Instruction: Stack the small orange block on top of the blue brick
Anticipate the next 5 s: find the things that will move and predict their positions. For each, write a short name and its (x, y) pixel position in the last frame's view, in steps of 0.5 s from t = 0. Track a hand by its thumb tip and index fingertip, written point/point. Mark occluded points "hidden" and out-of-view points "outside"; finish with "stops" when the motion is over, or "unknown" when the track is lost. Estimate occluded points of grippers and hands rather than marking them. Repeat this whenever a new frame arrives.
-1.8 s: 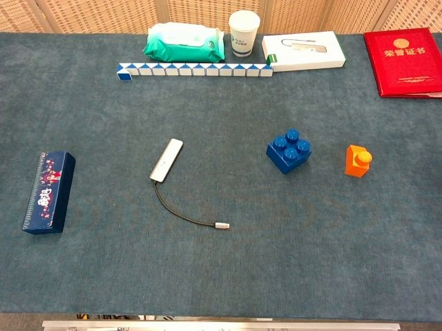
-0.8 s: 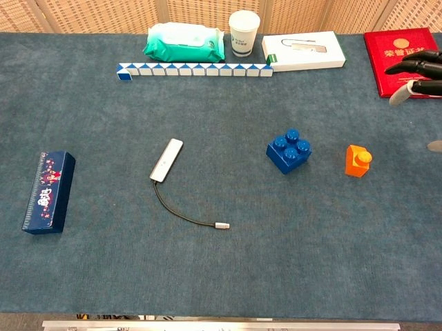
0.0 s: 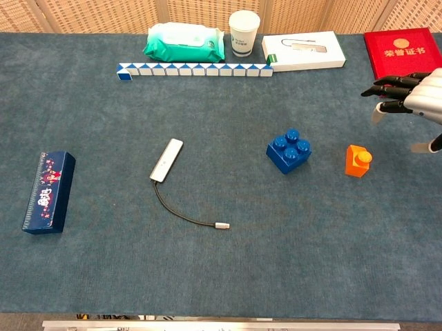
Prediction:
small orange block: (358, 161) (358, 161) (358, 161) (356, 161) (354, 161) (355, 160) (353, 155) (334, 131) (310, 116) (295, 118) (287, 124)
five-fingered robot hand: (412, 148)/(375, 121) (396, 155)/(360, 131) (385, 158)/(351, 139) (373, 161)/(342, 145) (363, 164)/(338, 151) (363, 164)/(347, 151) (362, 160)/(347, 146) (344, 138)/(329, 121) (319, 123)/(306, 104) (304, 125)/(293, 106) (295, 130)/(285, 112)

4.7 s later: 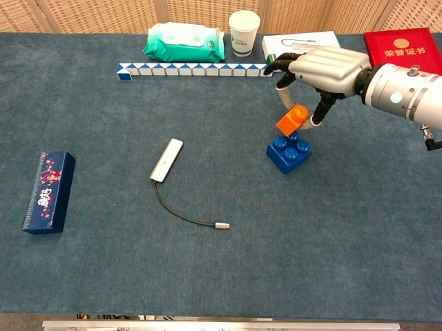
small orange block: (292, 120) (285, 125) (286, 126) (288, 127) (286, 130) (285, 132) (288, 133) (290, 136) (291, 136) (292, 139) (292, 141)
five-fingered robot hand: (300, 127)/(290, 108) (294, 131)/(284, 113) (295, 131)/(285, 115) (296, 132)/(286, 116) (293, 135)/(282, 118) (293, 137)/(281, 120) (296, 138)/(285, 122) (299, 140)/(286, 125) (303, 136)/(285, 117) (319, 119)/(288, 81) (362, 109)/(330, 52)

